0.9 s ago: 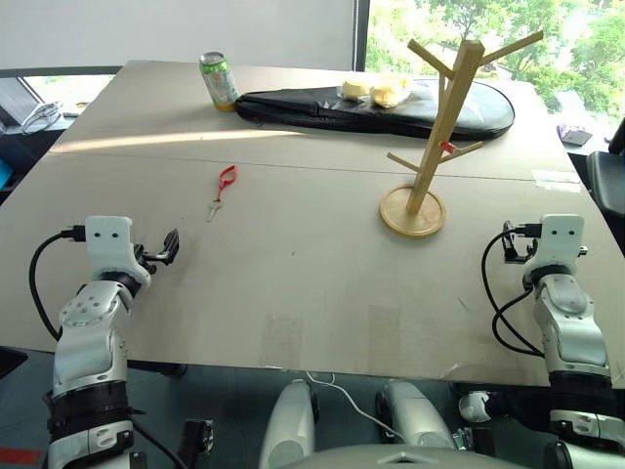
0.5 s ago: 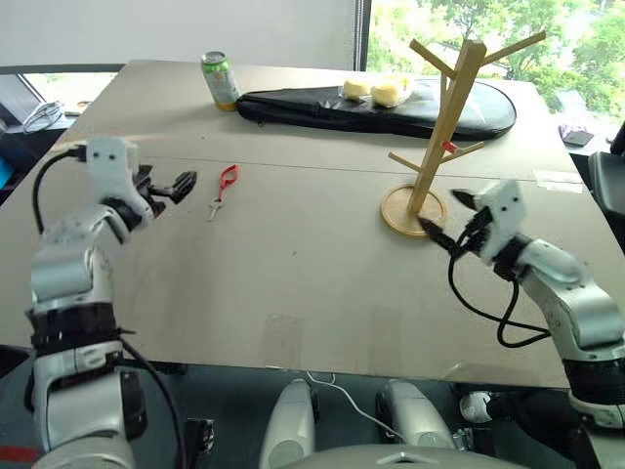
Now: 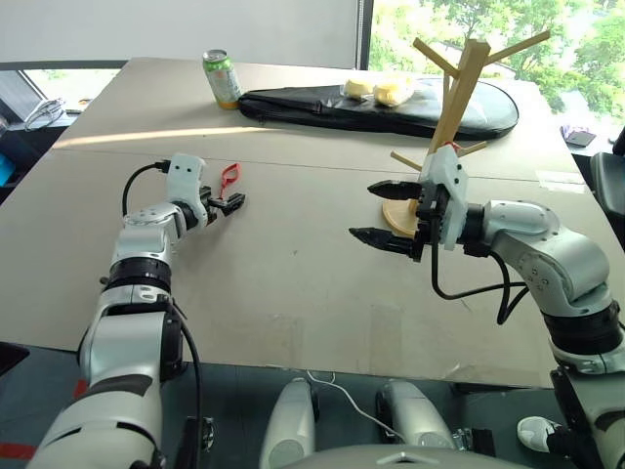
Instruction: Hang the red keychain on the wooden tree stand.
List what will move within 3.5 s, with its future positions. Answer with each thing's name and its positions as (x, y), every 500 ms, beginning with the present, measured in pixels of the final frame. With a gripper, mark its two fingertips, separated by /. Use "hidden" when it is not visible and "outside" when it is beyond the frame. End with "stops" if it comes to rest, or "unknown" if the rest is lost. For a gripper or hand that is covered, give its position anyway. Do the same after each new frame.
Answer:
red keychain with key: (223, 191) (224, 187) (226, 183) (268, 163) (367, 156) (442, 157) (441, 162) (447, 173)
left gripper: (207, 188)/(244, 196) (215, 182)/(238, 189) (222, 177)/(232, 182) (264, 156)/(268, 161) (355, 149)/(359, 154) (425, 145)/(428, 153) (427, 144)/(430, 163) (428, 134)/(433, 176)
right gripper: (350, 231)/(367, 189) (352, 226)/(370, 184) (354, 222)/(373, 180) (375, 218)/(402, 181) (415, 213)/(453, 185) (442, 203)/(491, 180) (448, 201)/(499, 179) (452, 199)/(504, 178)

